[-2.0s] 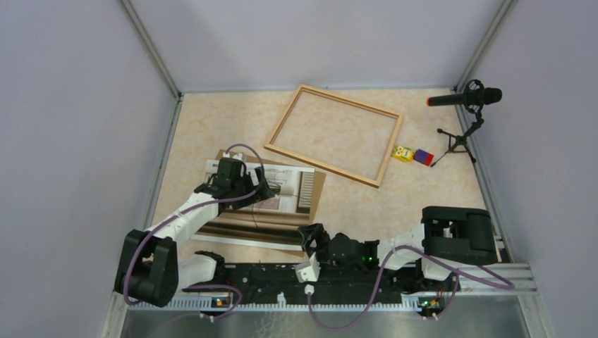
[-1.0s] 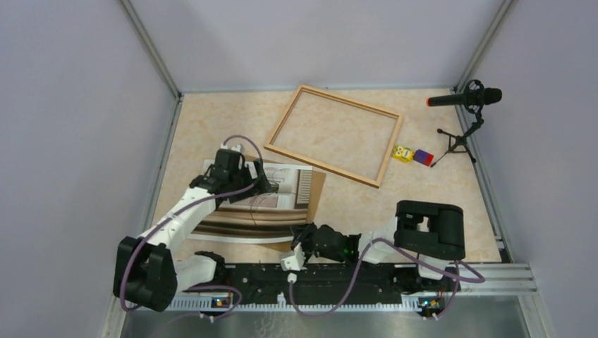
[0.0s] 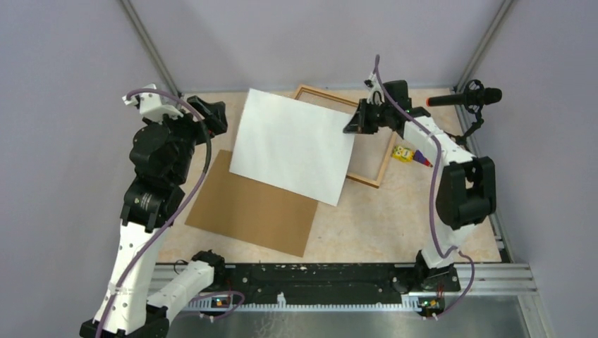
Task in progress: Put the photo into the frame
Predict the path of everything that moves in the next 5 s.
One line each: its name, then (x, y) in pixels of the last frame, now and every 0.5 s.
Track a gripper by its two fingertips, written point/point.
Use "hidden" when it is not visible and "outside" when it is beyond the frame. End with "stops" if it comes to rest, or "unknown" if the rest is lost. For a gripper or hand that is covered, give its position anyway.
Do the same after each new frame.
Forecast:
printed photo with white back: (293, 146) (306, 141) (319, 137) (331, 133) (333, 133) stops
robot's left gripper: (192, 113)/(221, 102) (214, 127)/(242, 120) (224, 133)/(251, 126) (227, 136)/(254, 130) (228, 136)/(255, 130) (229, 139)/(256, 133) (230, 139)/(256, 134) (230, 143)/(257, 138) (234, 153)/(260, 148) (209, 176)/(231, 163) (199, 159)/(217, 143)
robot's right gripper: (344, 131)/(344, 131) (375, 118)/(376, 118) (378, 118)/(379, 118) (377, 111)/(377, 111) (376, 113)/(376, 113) (377, 116)/(377, 116) (378, 114)/(378, 114) (376, 114)/(390, 116) (356, 119)/(384, 115) (311, 188)/(329, 196) (308, 178)/(324, 187)

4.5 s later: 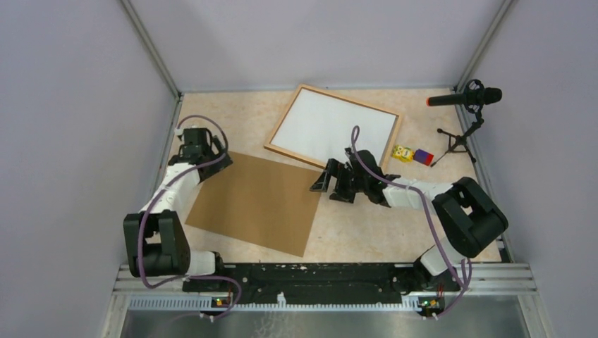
brown backing board: (259, 201) (259, 201) (259, 201) (257, 202) (252, 196) (258, 169) (268, 148) (280, 124) (294, 91) (289, 75) (284, 63)
robot's left gripper: (207, 177)/(228, 163) (199, 158)/(217, 142) (211, 156)/(228, 143) (215, 155)/(231, 141) (204, 148)/(219, 133) (206, 117)/(217, 101) (207, 108)/(216, 91) (211, 102)/(220, 86) (220, 84)/(226, 68) (215, 73)/(221, 56) (212, 68)/(220, 53)
robot's right gripper: (311, 188)/(329, 196) (308, 178)/(324, 187) (313, 178)/(329, 188) (306, 171)/(320, 181) (301, 173)/(315, 182) (305, 148)/(322, 155) (309, 116)/(327, 119) (310, 94)/(329, 90) (312, 50)/(330, 44) (301, 32)/(318, 23) (295, 23)/(311, 12)

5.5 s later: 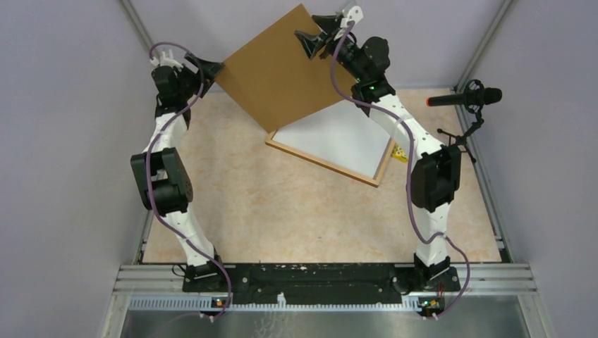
brown backing board: (285, 70) (288, 82) (290, 108) (292, 133) (275, 155) (265, 166) (263, 167) (262, 163) (286, 139) (317, 130) (341, 124)
robot's left gripper: (215, 78)/(224, 63) (215, 96)/(225, 82) (216, 121)/(229, 109) (220, 139)/(235, 131) (241, 171)/(254, 160) (242, 168)/(257, 159) (269, 141)/(285, 139) (264, 118)/(283, 119) (257, 123)/(277, 124) stops
robot's right gripper: (292, 34)/(307, 21) (298, 56)/(312, 40) (312, 85)/(329, 67) (330, 131)/(352, 118) (318, 179)/(336, 165) (313, 183)/(328, 187) (305, 172)/(313, 177) (305, 165)/(306, 166) (335, 132)/(335, 132) (367, 138)/(367, 138) (385, 131)/(385, 131)

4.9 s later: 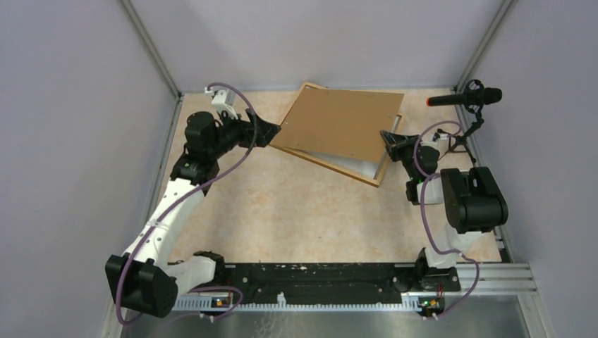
brown backing board: (339, 123) (340, 125) (339, 127) (339, 131) (339, 132) (339, 132) (335, 141) (336, 173) stops
wooden picture frame: (339, 132) (339, 132) (339, 132) (339, 132) (339, 132) (339, 132) (335, 141) (336, 173) stops
robot's left gripper: (259, 125)/(279, 126) (260, 125)/(280, 125) (261, 125)/(281, 126) (261, 126)/(281, 127) (261, 127)/(281, 127) (261, 127)/(281, 127) (262, 127)/(281, 127) (261, 129)/(281, 128) (258, 161)/(276, 151) (270, 167)/(285, 156) (273, 166)/(286, 155)
robot's right gripper: (383, 131)/(383, 131) (384, 135)/(384, 136) (380, 138)/(381, 143) (376, 148)/(395, 156) (353, 160)/(374, 157) (328, 157)/(345, 154) (313, 179)/(323, 174) (325, 213)/(340, 205) (385, 169)/(404, 178) (385, 178)/(397, 184) (382, 175)/(394, 181)

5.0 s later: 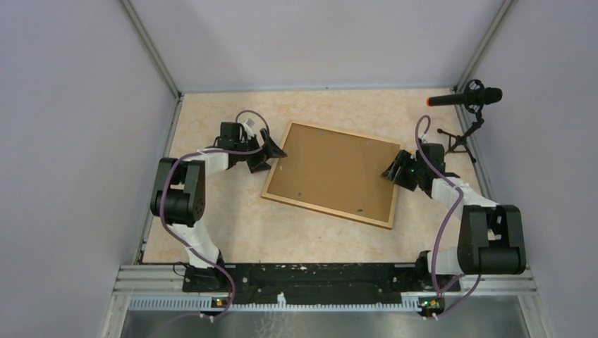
brown backing board: (336, 173) (333, 170) (332, 170) (335, 171) (339, 172) (342, 173) (333, 176) (323, 182) (321, 184) stops
wooden picture frame: (336, 173) (333, 170) (332, 170) (335, 171) (339, 172) (342, 173) (333, 176) (323, 182) (321, 184) stops
robot's left gripper: (272, 166)/(287, 155) (270, 164)/(284, 153) (269, 163)/(283, 151) (272, 165)/(287, 154) (276, 172)/(291, 161) (272, 172)/(287, 163) (269, 190)/(285, 182) (250, 213)/(271, 201) (252, 182)/(266, 175) (254, 184)/(262, 181) (254, 184)/(263, 181)
robot's right gripper: (382, 175)/(394, 181) (379, 170)/(388, 177) (374, 175)/(387, 183) (358, 177)/(377, 177) (362, 147)/(388, 149) (389, 174)/(410, 180) (381, 177)/(398, 182) (363, 174)/(385, 175) (367, 170)/(385, 170) (373, 168)/(383, 168) (380, 167)/(381, 167)

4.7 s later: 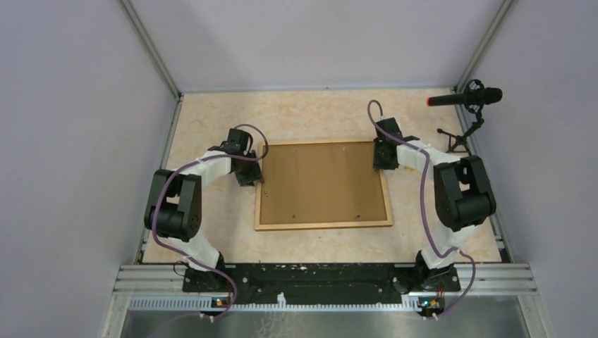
brown backing board: (321, 184) (316, 179) (316, 179) (315, 177) (313, 179) (311, 180) (312, 182) (319, 192) (320, 197) (320, 197) (322, 193)
wooden picture frame: (321, 184) (316, 179) (316, 179) (315, 177) (313, 179) (311, 180) (312, 182) (319, 192) (320, 197) (320, 197) (322, 193)
robot's left gripper: (254, 184)/(263, 181) (253, 184)/(263, 180) (253, 184)/(264, 179) (263, 214)/(281, 206) (251, 174)/(274, 167) (267, 132)/(289, 127) (271, 155)/(290, 151) (271, 188)/(286, 182) (270, 193)/(285, 186) (271, 193)/(285, 186) (272, 199)/(285, 191)
robot's right gripper: (377, 167)/(382, 167) (377, 166)/(378, 166) (357, 162)/(381, 169) (336, 137)/(358, 140) (359, 142)/(384, 149) (364, 172)/(384, 187) (364, 175)/(377, 184) (357, 164)/(379, 168) (363, 173)/(377, 175) (373, 171)/(374, 171) (369, 162)/(370, 162)

